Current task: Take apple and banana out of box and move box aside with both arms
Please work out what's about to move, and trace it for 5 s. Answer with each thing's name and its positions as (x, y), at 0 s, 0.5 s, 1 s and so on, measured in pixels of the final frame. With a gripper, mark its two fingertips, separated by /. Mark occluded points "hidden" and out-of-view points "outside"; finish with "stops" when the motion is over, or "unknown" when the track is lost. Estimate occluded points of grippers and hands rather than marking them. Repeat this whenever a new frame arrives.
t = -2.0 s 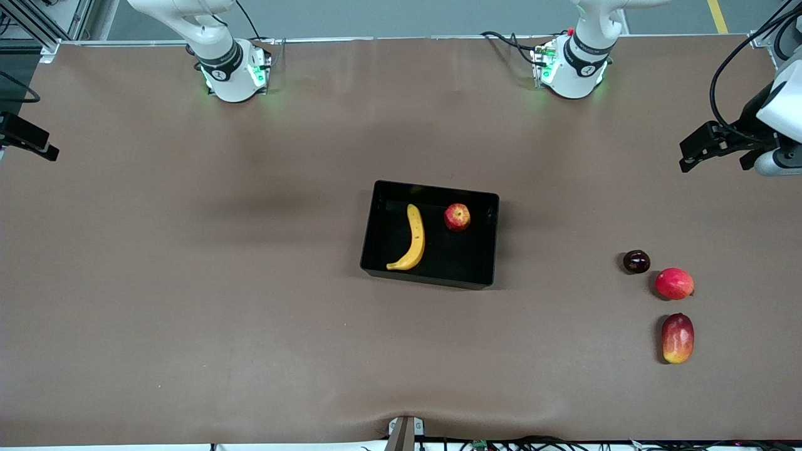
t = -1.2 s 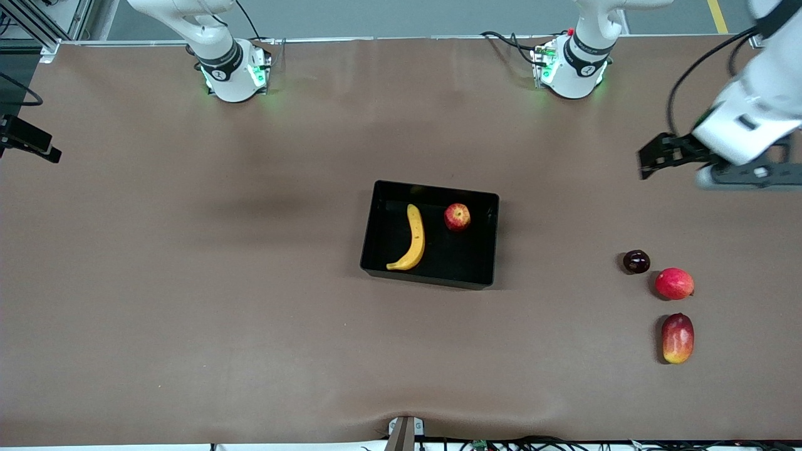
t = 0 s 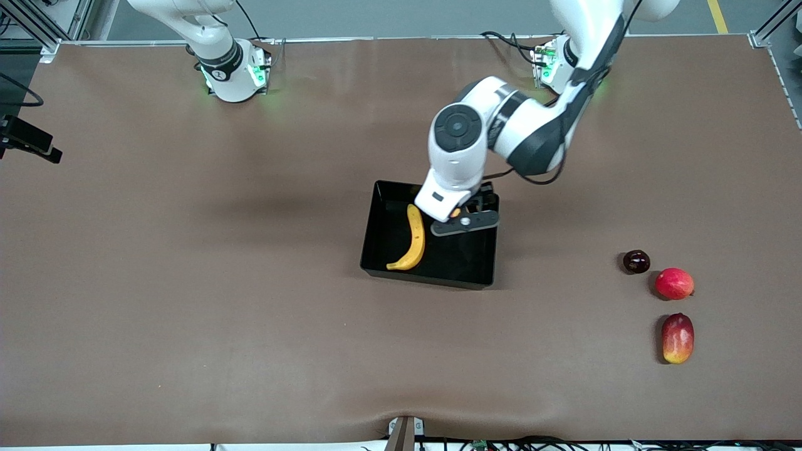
red apple: (457, 217) (457, 217) (457, 217) (457, 217) (456, 224) hidden hidden (632, 309) (634, 313) stops
robot's left gripper: (439, 215)/(477, 208) (431, 213)/(465, 206) (437, 212)/(468, 206) (445, 210)/(466, 207) (441, 218)/(464, 214) (476, 237)/(502, 233) (580, 271)/(606, 271) (618, 296)/(644, 294) (622, 303)/(647, 301) (619, 312)/(657, 310) (532, 277)/(572, 279)
robot's right gripper: (10, 156)/(62, 160) (11, 156)/(62, 160) (11, 156)/(63, 160) (11, 156)/(63, 160) (20, 158)/(71, 159) (28, 169)/(77, 171) (30, 197)/(78, 199) (44, 206)/(91, 208) (91, 215)/(136, 213) (193, 197)/(235, 185) (224, 178)/(264, 161)

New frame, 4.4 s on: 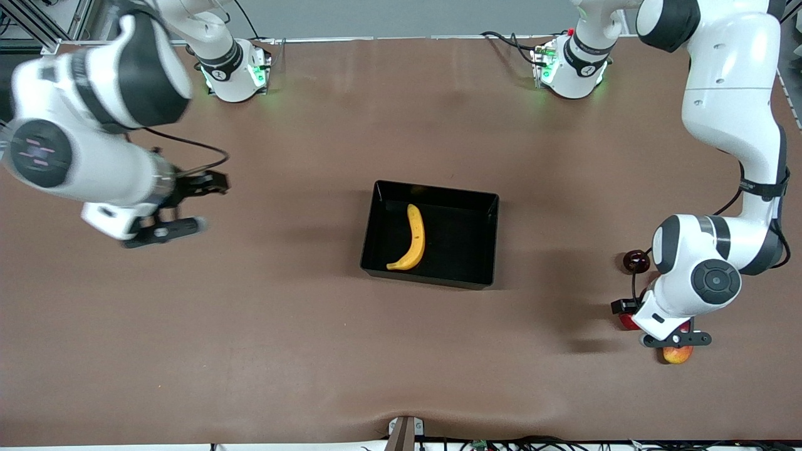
yellow banana: (412, 239) (412, 239) (412, 239) (412, 239) (412, 239) (412, 240) (412, 244) (415, 250) (485, 280) (545, 298) (583, 299)
robot's left gripper: (622, 311)/(658, 308) (551, 285)/(591, 287) (450, 240)/(488, 240) (410, 232)/(444, 234) (403, 236)/(435, 237) (408, 237)/(431, 238) (411, 242)/(423, 242) (412, 250)/(426, 251) (481, 282)/(496, 282) (551, 299)/(565, 299) (587, 298)/(601, 299)
robot's right gripper: (179, 202)/(222, 191) (225, 178)/(265, 162) (209, 219)/(249, 207) (152, 240)/(196, 234) (141, 241)/(185, 236) (193, 243)/(232, 244) (236, 243)/(272, 247) (243, 240)/(280, 244) (302, 241)/(337, 247) (348, 238)/(378, 241) (366, 236)/(371, 236)

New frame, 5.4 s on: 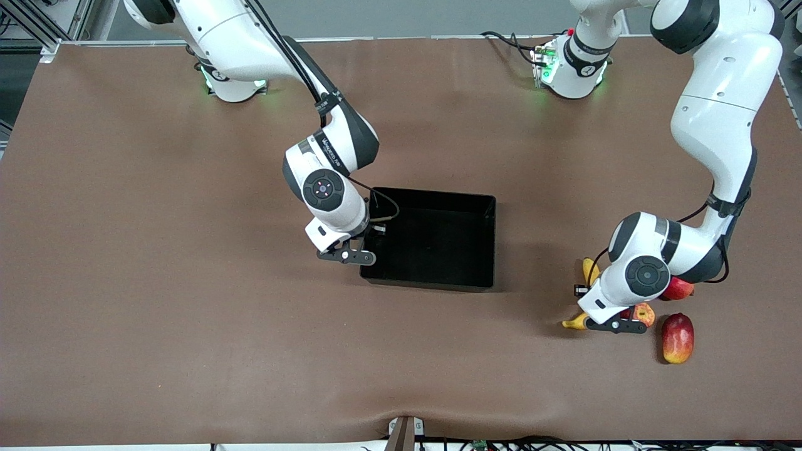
black box: (430, 239) (385, 246) (325, 247) (252, 241) (194, 230) (178, 229) stops
robot's left gripper: (589, 296)/(602, 296) (595, 303)/(632, 306) (625, 296)/(670, 296) (670, 272)/(723, 267) (665, 235)/(722, 232) (665, 177)/(720, 175) (653, 173)/(707, 171) (655, 168)/(708, 165) (652, 169)/(705, 165) (654, 169)/(707, 165) (662, 168)/(716, 164)
robot's right gripper: (367, 236)/(369, 237) (339, 245)/(341, 245) (260, 242)/(262, 243) (183, 234)/(185, 234) (123, 227)/(125, 228) (118, 229)/(119, 229) (112, 233)/(127, 233) (64, 246)/(96, 240) (17, 243)/(60, 225) (24, 189)/(71, 183) (46, 155)/(93, 153)

